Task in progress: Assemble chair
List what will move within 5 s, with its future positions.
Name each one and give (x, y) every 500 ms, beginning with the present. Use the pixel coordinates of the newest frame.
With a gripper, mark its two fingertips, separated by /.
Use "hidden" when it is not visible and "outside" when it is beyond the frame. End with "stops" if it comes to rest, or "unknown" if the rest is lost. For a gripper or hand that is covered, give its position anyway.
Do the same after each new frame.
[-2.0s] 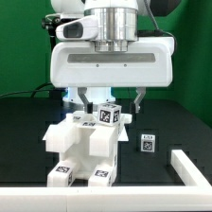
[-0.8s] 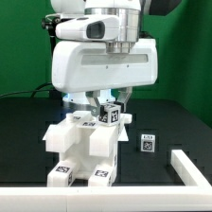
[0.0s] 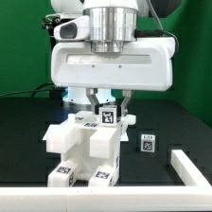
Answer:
white toy chair: (89, 148) (93, 149) (93, 149) (93, 149) (92, 149) (88, 149) (83, 149) (78, 150) (77, 150) (78, 150) (79, 150)
white tagged cube nut: (108, 115) (114, 116) (115, 116) (115, 116) (114, 116) (110, 117) (105, 117) (100, 118) (99, 118) (101, 118) (103, 118)
gripper: (101, 115)/(117, 116) (107, 114)/(120, 116) (96, 116)/(133, 116) (95, 118)/(131, 115) (95, 119)/(119, 116) (99, 118)/(116, 117) (98, 118)/(115, 119) (94, 117)/(107, 119) (101, 117)/(109, 120) (89, 116)/(117, 120) (82, 119)/(121, 117)

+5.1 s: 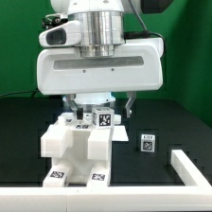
white toy chair: (79, 150) (80, 151) (76, 151) (72, 152) (73, 151) (73, 151) (73, 151) (73, 151) (74, 152) (79, 151) (82, 150)
white tagged cube nut: (103, 118) (103, 118) (98, 118) (93, 119) (94, 118) (95, 118) (95, 118) (95, 118) (95, 118) (101, 118) (104, 118)
gripper: (83, 119)/(121, 118) (92, 120)/(114, 120) (95, 119)/(109, 121) (95, 119)/(104, 122) (100, 119)/(105, 125) (88, 116)/(112, 122) (77, 116)/(113, 117) (76, 122)/(111, 122) (86, 123)/(102, 123) (92, 122)/(103, 125) (97, 121)/(102, 125)

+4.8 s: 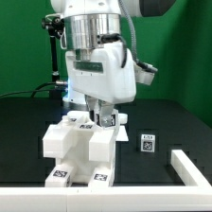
white toy chair: (83, 150) (79, 150) (79, 150) (81, 149) (83, 148) (87, 148) (89, 149) stops
white tagged cube nut: (106, 118) (102, 118) (101, 118) (104, 117) (107, 117) (109, 117) (111, 118) stops
gripper: (96, 122)/(103, 125) (93, 120)/(96, 125) (95, 119)/(94, 124) (96, 119)/(91, 124) (103, 118)/(96, 123) (104, 119)/(98, 124) (107, 118)/(96, 129) (107, 118)/(96, 130) (113, 111)/(115, 122) (108, 114)/(127, 121) (94, 118)/(130, 121)

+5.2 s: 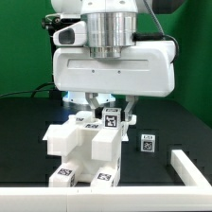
white toy chair: (89, 149) (94, 148) (87, 148) stops
white tagged cube nut: (112, 118) (111, 118) (100, 120) stops
gripper: (98, 118)/(127, 121) (103, 118)/(117, 121) (93, 120)/(106, 122) (87, 119)/(110, 124) (100, 101)/(130, 104) (105, 96)/(136, 98) (134, 83)/(164, 84) (140, 87)/(169, 89) (141, 101)/(167, 105) (136, 114)/(160, 118) (138, 136)/(163, 143)

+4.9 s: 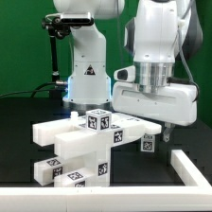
white tagged cube nut: (148, 143) (148, 143) (148, 144) (150, 141) (132, 91) (129, 86) (106, 79) (77, 89) (76, 94) (76, 103) (74, 104)
gripper: (138, 133)/(163, 139) (140, 140)/(165, 146) (147, 142)/(158, 145) (148, 140)/(158, 143) (132, 84)/(143, 84) (128, 87)/(140, 88) (107, 78)/(120, 78) (72, 88)/(88, 89) (66, 95)/(82, 95) (70, 101)/(85, 102) (68, 102)/(83, 103)

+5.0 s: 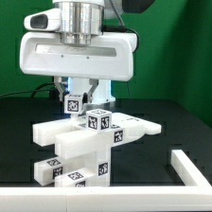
white toy chair: (85, 148) (84, 148) (84, 148) (84, 148) (84, 148) (84, 148) (80, 148) stops
white tagged cube nut: (99, 120) (96, 121) (94, 121) (94, 121) (94, 121) (94, 121) (92, 120) stops
white tagged cube nut: (74, 104) (74, 107) (74, 109) (74, 109) (74, 109) (74, 109) (70, 109) stops
gripper: (68, 102)/(83, 103) (68, 105)/(83, 106) (63, 105)/(88, 107) (58, 104)/(93, 108) (56, 104)/(89, 106) (55, 107)/(88, 110) (64, 108)/(78, 109) (69, 108)/(77, 110) (70, 108)/(77, 111) (55, 106)/(87, 108) (50, 108)/(86, 108)

